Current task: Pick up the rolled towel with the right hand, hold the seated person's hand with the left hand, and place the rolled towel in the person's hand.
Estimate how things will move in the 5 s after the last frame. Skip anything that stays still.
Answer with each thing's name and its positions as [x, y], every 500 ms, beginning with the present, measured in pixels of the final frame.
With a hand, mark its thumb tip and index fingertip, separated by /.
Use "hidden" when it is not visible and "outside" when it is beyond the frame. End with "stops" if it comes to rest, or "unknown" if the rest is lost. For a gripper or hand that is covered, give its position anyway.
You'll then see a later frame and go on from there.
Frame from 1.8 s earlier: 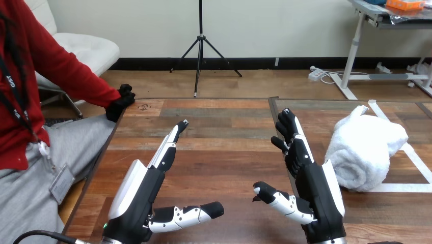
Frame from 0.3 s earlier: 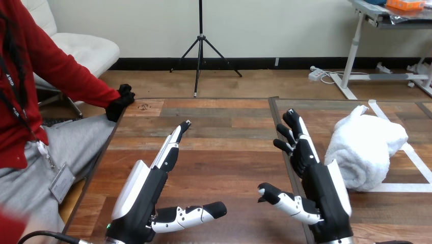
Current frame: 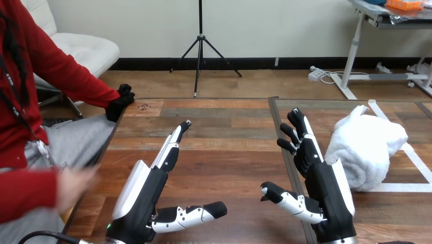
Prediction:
right robot hand: [263, 187]/[295, 109] [260, 189]/[292, 110] [258, 191]/[291, 111] [259, 194]/[291, 112] [264, 195]/[295, 112] [283, 185]/[318, 103] [298, 169]/[337, 84] [308, 160]/[350, 71] [309, 160]/[351, 72] [311, 159]/[352, 73] [315, 154]/[359, 71]
human hand, bare on the right: [86, 169]/[100, 168] [144, 156]/[151, 145] [153, 158]/[164, 160] [156, 158]/[166, 162] stops

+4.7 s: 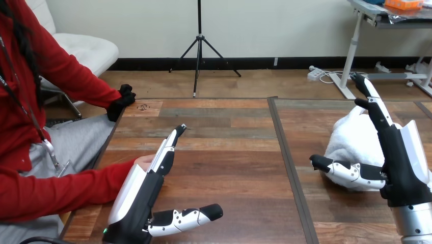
right robot hand: [311, 158]/[353, 73] [318, 151]/[362, 70] [325, 143]/[371, 67] [332, 135]/[380, 64] [337, 124]/[389, 61] [342, 113]/[397, 59] [347, 105]/[402, 56] [349, 105]/[401, 55] [352, 114]/[399, 63] [361, 125]/[402, 70] [367, 135]/[399, 74]

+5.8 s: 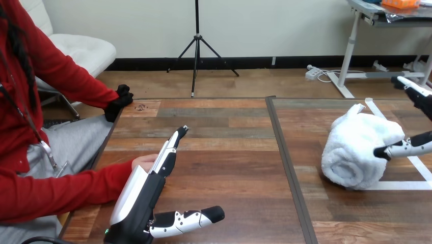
right robot hand: [375, 152]/[393, 79] [382, 156]/[386, 81] [379, 156]/[379, 82] [366, 152]/[364, 87] [352, 147]/[349, 92] [336, 144]/[332, 100] [320, 146]/[317, 107] [320, 139]/[327, 100] [323, 130]/[342, 90] [333, 118]/[363, 82] [348, 102]/[387, 76]

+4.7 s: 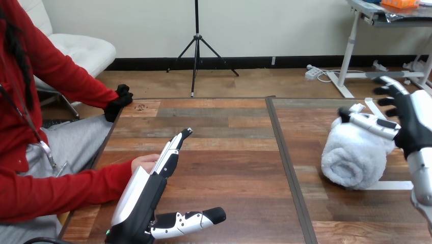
white rolled towel: [362, 148] [362, 148] [362, 148] [362, 148] [360, 148] [355, 148] [354, 147] [352, 146] [349, 144] [344, 142] [336, 140]
left robot hand: [224, 214]/[191, 129] [224, 214]/[191, 129] [225, 214]/[192, 130] [226, 215]/[193, 130] [228, 215]/[194, 130] [229, 214]/[196, 129] [229, 215]/[195, 129] [227, 217]/[193, 131] [223, 219]/[190, 136] stops
right robot hand: [340, 111]/[375, 80] [353, 97]/[396, 74] [359, 90]/[408, 76] [353, 91]/[395, 90] [341, 95]/[374, 104] [329, 97]/[364, 109] [317, 104]/[356, 106] [310, 109]/[349, 105] [308, 111]/[346, 107] [303, 114]/[338, 109] [290, 120]/[319, 112]

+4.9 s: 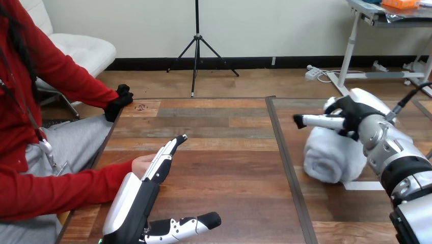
white rolled towel: [339, 140] [328, 140] [313, 140] [307, 147] [305, 152] [309, 154] [314, 156] stops
left robot hand: [219, 219]/[186, 136] [220, 216]/[187, 132] [221, 217]/[188, 133] [220, 217]/[188, 133] [220, 216]/[189, 132] [221, 213]/[189, 127] [221, 211]/[190, 124] stops
right robot hand: [294, 119]/[325, 111] [279, 122]/[305, 115] [261, 137]/[279, 131] [258, 154]/[272, 143] [260, 163]/[272, 148] [269, 161]/[280, 142] [276, 154]/[288, 133] [273, 141]/[285, 117] [269, 129]/[282, 99] [268, 116]/[283, 76] [279, 110]/[299, 65]

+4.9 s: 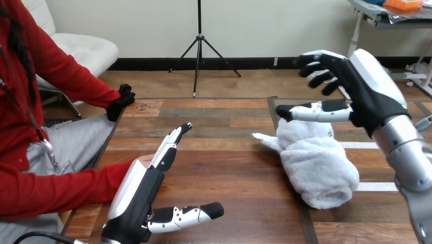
white rolled towel: [314, 156] [314, 156] [314, 156] [313, 156] [311, 156] [306, 157] [304, 157] [303, 156] [302, 155] [300, 155] [301, 152]
left robot hand: [222, 209]/[191, 124] [223, 210]/[192, 125] [224, 210]/[193, 125] [227, 210]/[194, 125] [231, 210]/[196, 124] [235, 211]/[201, 124] stops
right robot hand: [277, 110]/[294, 63] [288, 113]/[317, 75] [296, 120]/[335, 91] [295, 139]/[333, 122] [290, 147]/[326, 136] [282, 148]/[318, 138] [279, 148]/[314, 138] [278, 151]/[313, 135] [280, 155]/[311, 133] [282, 158]/[308, 131] [286, 155]/[311, 127]
human hand, bare on the right: [160, 156]/[166, 162] [160, 156]/[166, 162] [160, 156]/[166, 162] [161, 156]/[168, 161] [163, 156]/[170, 159] [165, 157]/[172, 156] stops

